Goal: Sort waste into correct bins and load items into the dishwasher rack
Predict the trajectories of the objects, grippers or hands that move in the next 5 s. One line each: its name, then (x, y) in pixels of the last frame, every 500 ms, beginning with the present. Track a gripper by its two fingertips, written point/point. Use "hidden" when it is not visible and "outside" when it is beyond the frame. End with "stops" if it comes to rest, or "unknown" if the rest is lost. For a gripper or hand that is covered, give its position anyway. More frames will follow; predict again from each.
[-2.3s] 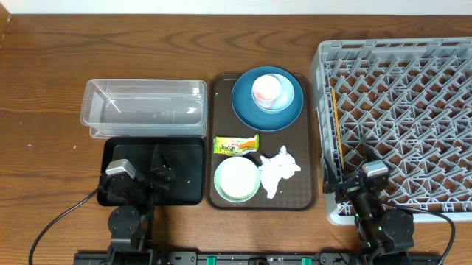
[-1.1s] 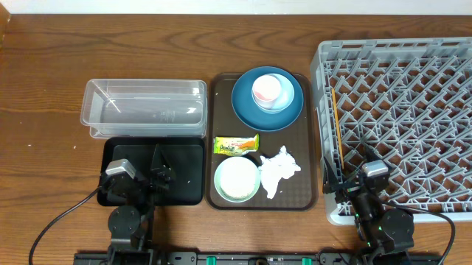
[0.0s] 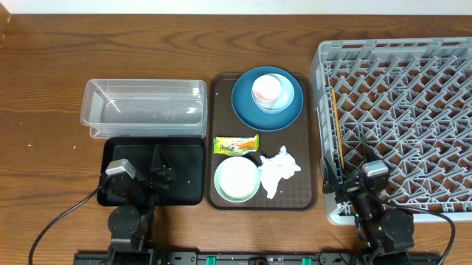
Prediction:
robot's left gripper: (126, 154)/(159, 146) (126, 154)/(159, 146) (133, 152)/(166, 147) (152, 158)/(185, 160) (166, 160)/(201, 154) (207, 163)/(221, 161) (232, 168)/(248, 169) (253, 173)/(265, 175) (253, 177)/(263, 179) (254, 182)/(264, 184) (256, 182)/(262, 183)

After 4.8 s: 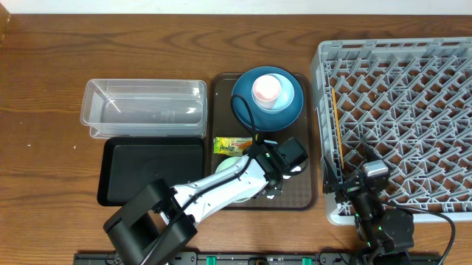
mint green bowl: (237, 179) (237, 179) (237, 179) (237, 179) (236, 179) (232, 180) (231, 180) (230, 180) (228, 180) (223, 180) (207, 172)
white rice: (237, 178) (237, 178) (237, 178) (237, 178) (236, 178) (232, 179) (232, 179) (231, 179) (229, 179) (226, 180) hidden
robot's left gripper: (255, 182)/(263, 184) (255, 181)/(261, 182) (254, 180)/(260, 181) (254, 180)/(260, 181) (251, 182)/(258, 183) (248, 185)/(254, 186) (248, 185)/(254, 186) (248, 183)/(251, 184) (248, 184)/(248, 184) (245, 184)/(246, 184) (230, 174)/(231, 174)

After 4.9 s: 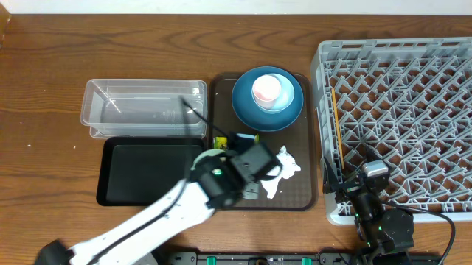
mint green bowl: (216, 174) (170, 165) (158, 166) (165, 167) (167, 157) (154, 153) (152, 153) (161, 161) (158, 161) (134, 167) (137, 164)
white rice: hidden (170, 169) (153, 174) (155, 183) (161, 180) (162, 177) stops
robot's left gripper: (239, 177)/(240, 177) (193, 157)/(194, 157) (161, 151)/(162, 151) (170, 154)/(170, 154) (170, 142)/(169, 142) (146, 140)/(145, 139) (145, 141)/(144, 140) (154, 147)/(154, 147) (159, 154)/(159, 154) (141, 155)/(141, 155) (147, 150)/(148, 149)

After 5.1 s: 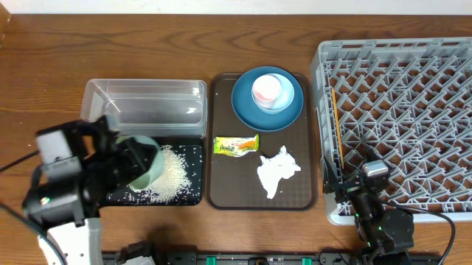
mint green bowl: (139, 163) (173, 170) (207, 178) (232, 185) (241, 188) (241, 187) (241, 187) (239, 187) (237, 187) stops
crumpled white napkin: (278, 171) (278, 171) (278, 171) (278, 171) (278, 171) (278, 171) (278, 171) (278, 171) (278, 171) (278, 162) (277, 140)
robot's left gripper: (158, 148)/(159, 148) (210, 170)/(210, 170) (250, 181)/(251, 182) (246, 184)/(254, 186) (246, 180)/(261, 183) (265, 160)/(280, 163) (265, 157)/(291, 166) (265, 163)/(288, 177) (270, 166)/(283, 173) (276, 169)/(279, 171) (281, 149)/(282, 149)

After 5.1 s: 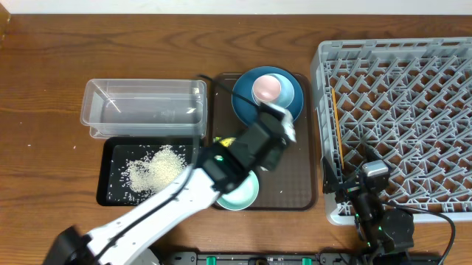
mint green bowl: (235, 187) (235, 187) (235, 187) (235, 187) (235, 187) (235, 187) (235, 187) (237, 187) (251, 187) (266, 187) (272, 187)
crumpled white napkin: (277, 135) (231, 124) (188, 116) (178, 115) stops
robot's left gripper: (270, 137)/(271, 137) (190, 96)/(193, 96) (153, 102)/(183, 95) (171, 122)/(193, 119) (191, 173)/(192, 173) (209, 186)/(210, 186) (206, 186)/(207, 186) (210, 188)/(210, 188) (228, 186)/(229, 186) (245, 180)/(247, 180) (240, 145)/(258, 145)

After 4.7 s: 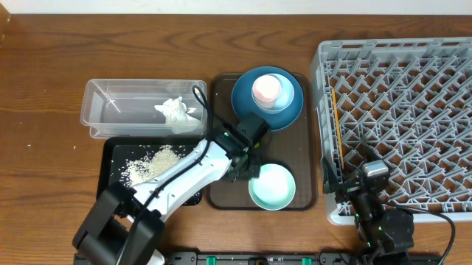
robot's left gripper: (244, 168)/(248, 169) (236, 138)/(256, 137) (233, 134)/(249, 134) (229, 137)/(245, 136) (227, 138)/(242, 138) (227, 136)/(240, 136) (222, 147)/(232, 147) (225, 139)/(239, 140) (229, 138)/(230, 138) (222, 137)/(223, 138) (219, 149)/(220, 149)

